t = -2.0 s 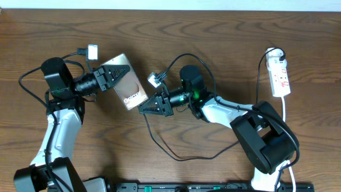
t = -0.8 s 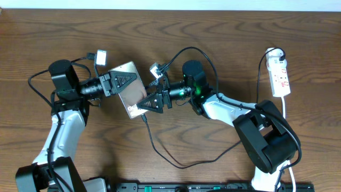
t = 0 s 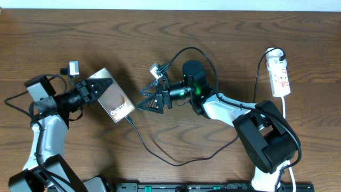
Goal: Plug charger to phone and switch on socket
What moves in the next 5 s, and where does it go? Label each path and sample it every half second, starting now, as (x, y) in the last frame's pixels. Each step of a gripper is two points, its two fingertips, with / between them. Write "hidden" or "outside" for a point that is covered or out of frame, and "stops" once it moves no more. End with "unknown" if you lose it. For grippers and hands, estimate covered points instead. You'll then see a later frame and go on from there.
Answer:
Galaxy phone: (111, 95) (108, 103) (104, 111) (103, 116) (105, 118) (106, 118) (109, 117) (114, 115) (117, 114) stops
robot's left gripper: (111, 81)/(111, 80) (105, 97)/(106, 97) (99, 104)/(100, 104) (97, 107)/(98, 107) (102, 114)/(102, 113) (102, 114)/(103, 113) (101, 115)/(104, 110) (101, 116)/(106, 106) (99, 116)/(106, 103) (96, 101)/(109, 89) (114, 94)/(137, 90)
robot's right gripper: (139, 106)/(140, 94) (139, 106)/(140, 94) (139, 106)/(141, 95) (139, 106)/(141, 95) (139, 107)/(141, 95) (139, 107)/(141, 95) (139, 107)/(141, 95) (139, 107)/(141, 95) (140, 107)/(142, 97) (142, 101)/(151, 97) (176, 80)/(186, 86)

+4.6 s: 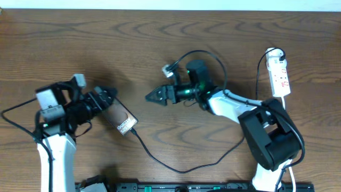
robot's left gripper: (103, 101)/(118, 91) (119, 91)/(142, 89) (121, 94)/(145, 92) (121, 98)/(144, 96) stops
robot's right gripper: (149, 96)/(159, 94) (185, 75)/(196, 82) (231, 43)/(259, 43) (286, 37)/(308, 45) (316, 50)/(337, 64) (315, 53)/(338, 66) (289, 66)/(306, 75) (281, 57)/(299, 59) (277, 60)/(295, 62) (274, 62)/(290, 68) (265, 66)/(282, 71)

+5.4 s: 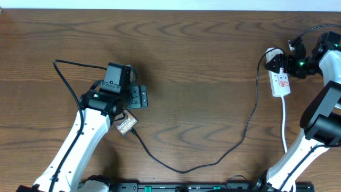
robot's left gripper: (121, 97)/(145, 95) (121, 97)/(145, 95) (121, 97)/(145, 95) (121, 98)/(145, 96) (121, 99)/(144, 97) (121, 99)/(144, 97) (121, 98)/(144, 96) (121, 99)/(144, 97) (121, 99)/(144, 97) (121, 99)/(144, 97) (119, 105)/(142, 103)
robot's right gripper: (266, 67)/(284, 71) (266, 66)/(284, 69) (266, 66)/(283, 70) (266, 66)/(283, 70) (264, 68)/(281, 72) (264, 69)/(281, 76) (277, 72)/(299, 82) (309, 56)/outside (317, 63)/outside stops

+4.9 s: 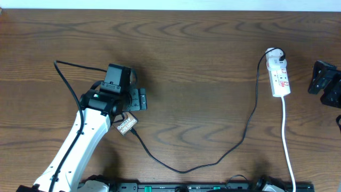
robot's left gripper: (120, 101)/(144, 99) (111, 109)/(136, 107) (96, 83)/(113, 81) (67, 95)/(93, 90) (70, 105)/(96, 99) (78, 113)/(102, 105) (82, 112)/(107, 107) (83, 110)/(110, 108) stops
robot's right gripper: (317, 64)/outside (317, 64)/outside (311, 72)/outside (301, 88)/(337, 99) stops

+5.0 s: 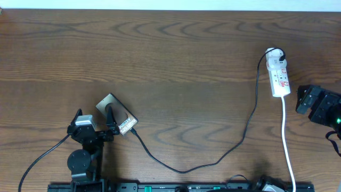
robot's right gripper: (300, 88)/(337, 99) (300, 88)/(337, 99) (297, 86)/(334, 96) (265, 89)/(299, 87) (245, 104)/(278, 95) (240, 110)/(270, 102) (240, 112)/(268, 107) (243, 111)/(272, 107) (246, 110)/(275, 108) stops

